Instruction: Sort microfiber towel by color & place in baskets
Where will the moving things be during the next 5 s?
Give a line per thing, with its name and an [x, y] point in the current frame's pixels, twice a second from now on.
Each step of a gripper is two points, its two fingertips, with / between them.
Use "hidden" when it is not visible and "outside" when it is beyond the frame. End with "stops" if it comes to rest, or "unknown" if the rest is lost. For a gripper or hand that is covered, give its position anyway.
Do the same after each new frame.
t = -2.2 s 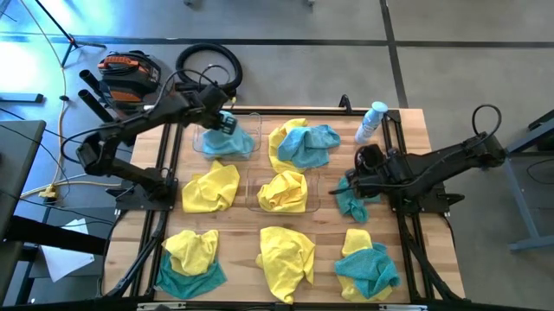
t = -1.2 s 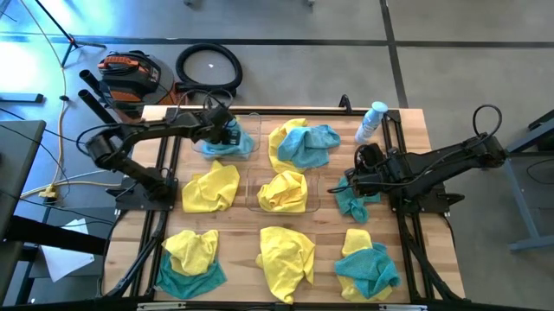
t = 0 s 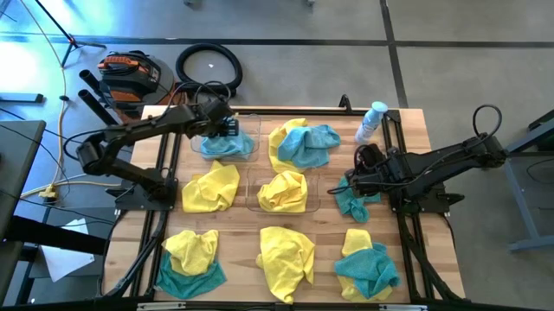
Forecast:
robot's left gripper: [218, 130]/[224, 130] [220, 143]/[226, 143] [223, 148]/[229, 148] [223, 134]/[229, 133] [236, 151]/[241, 151] [264, 172]/[267, 172] [281, 176]/[283, 178] [246, 185]/[249, 187] [246, 188]/[248, 191] [245, 204]/[246, 207] [228, 210]/[228, 213]
robot's right gripper: [358, 161]/[364, 158] [358, 161]/[364, 158] [358, 161]/[364, 158] [358, 163]/[364, 159] [363, 178]/[368, 174] [362, 188]/[366, 183] [363, 189]/[366, 185] [364, 187]/[367, 182] [362, 188]/[365, 184] [356, 197]/[357, 197] [342, 218]/[342, 218]

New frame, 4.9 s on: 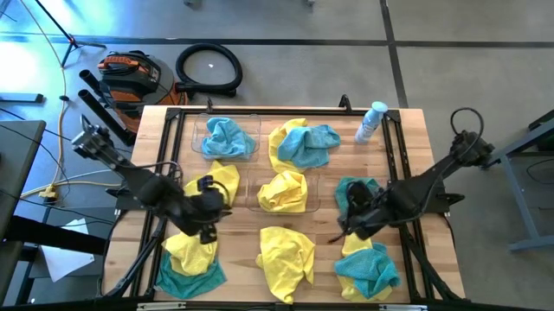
large yellow towel: [286, 260] [286, 260] [286, 260] [286, 260] [281, 217] [283, 193] stops
robot's right gripper: [347, 211]/[347, 211] [317, 241]/[318, 240] [295, 251]/[303, 242] [302, 252]/[302, 252] [294, 221]/[294, 221] [289, 168]/[289, 168] [289, 191]/[289, 191] [286, 195]/[288, 195] [287, 189]/[294, 185] [277, 194]/[285, 191] [292, 202]/[299, 200]

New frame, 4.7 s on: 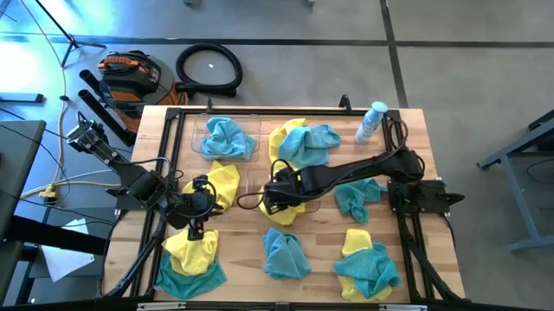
robot's left gripper: [223, 210]/[223, 213] [223, 210]/[223, 213] [223, 210]/[223, 213] [223, 210]/[223, 213] [223, 210]/[223, 213] [223, 210]/[223, 213] [224, 208]/[224, 211] [229, 189]/[231, 192] [217, 178]/[225, 186] [216, 192]/[225, 197] [215, 191]/[215, 191]
robot's right gripper: [282, 201]/[289, 198] [293, 201]/[301, 199] [284, 192]/[292, 189] [275, 187]/[282, 184] [274, 198]/[281, 195] [275, 188]/[282, 184] [308, 199]/[309, 198] [337, 199]/[338, 199] [351, 195]/[351, 194] stops

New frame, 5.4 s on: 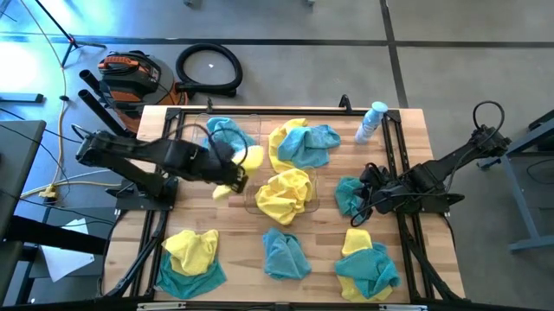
yellow towel: [238, 171] [262, 192] [265, 191] [268, 189] stops
robot's left gripper: [238, 170]/[238, 170] [261, 184]/[261, 185] [266, 189]/[266, 189] [263, 193]/[263, 193] [263, 193]/[264, 196] [265, 186]/[267, 193] [269, 181]/[272, 188] [265, 185]/[267, 192] [255, 171]/[258, 179] [225, 162]/[228, 169] [210, 157]/[212, 164]
robot's right gripper: [352, 192]/[353, 192] [352, 191]/[352, 191] [352, 190]/[352, 190] [352, 190]/[352, 190] [352, 190]/[352, 190] [352, 190]/[352, 190] [352, 189]/[352, 189] [351, 189]/[351, 189] [346, 185]/[346, 185] [325, 161]/[328, 159] [305, 139]/[315, 133]

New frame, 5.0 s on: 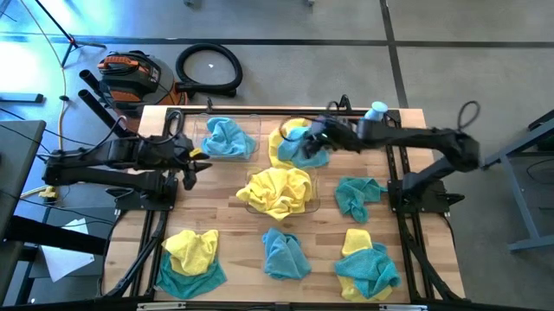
light blue towel: [307, 145] [307, 145] [307, 143] [294, 130] [259, 114] [235, 122] [233, 136] stops
robot's left gripper: [210, 157]/[212, 164] [209, 157]/[211, 163] [209, 157]/[211, 163] [211, 154]/[213, 161] [212, 153]/[214, 159] [212, 153]/[214, 159] [212, 152]/[214, 159] [211, 150]/[214, 157] [221, 145]/[225, 151] [235, 144]/[236, 146] [239, 151]/[239, 151]
robot's right gripper: [305, 139]/[315, 133] [299, 141]/[309, 137] [303, 142]/[304, 141] [304, 116]/[304, 116] [269, 103]/[269, 103] [233, 108]/[233, 108] [236, 137]/[236, 137] [240, 137]/[245, 133] [271, 139]/[277, 135] [293, 158]/[294, 157] [326, 166]/[326, 166]

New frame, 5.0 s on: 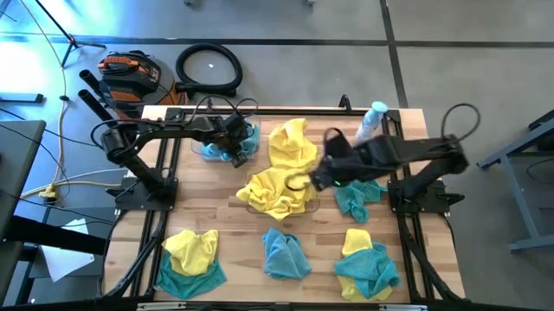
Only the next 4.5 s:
teal towel: [357, 196] [357, 196] [357, 196] [357, 196] [357, 196] [349, 185] [319, 159] [288, 143] [258, 124] [230, 121]
robot's left gripper: [239, 151]/[239, 151] [242, 129]/[242, 129] [239, 128]/[239, 128] [242, 137]/[242, 137] [256, 146]/[257, 148] [267, 132]/[273, 143] [276, 133]/[280, 147] [276, 131]/[280, 145] [262, 123]/[262, 124] [215, 113]/[215, 113]
robot's right gripper: [326, 166]/[326, 166] [330, 189]/[330, 189] [351, 192]/[351, 192] [356, 194]/[363, 190] [358, 198]/[364, 194] [355, 190]/[356, 190] [334, 153]/[335, 153] [289, 143]/[289, 143] [283, 133]/[284, 131] [315, 141]/[321, 135]

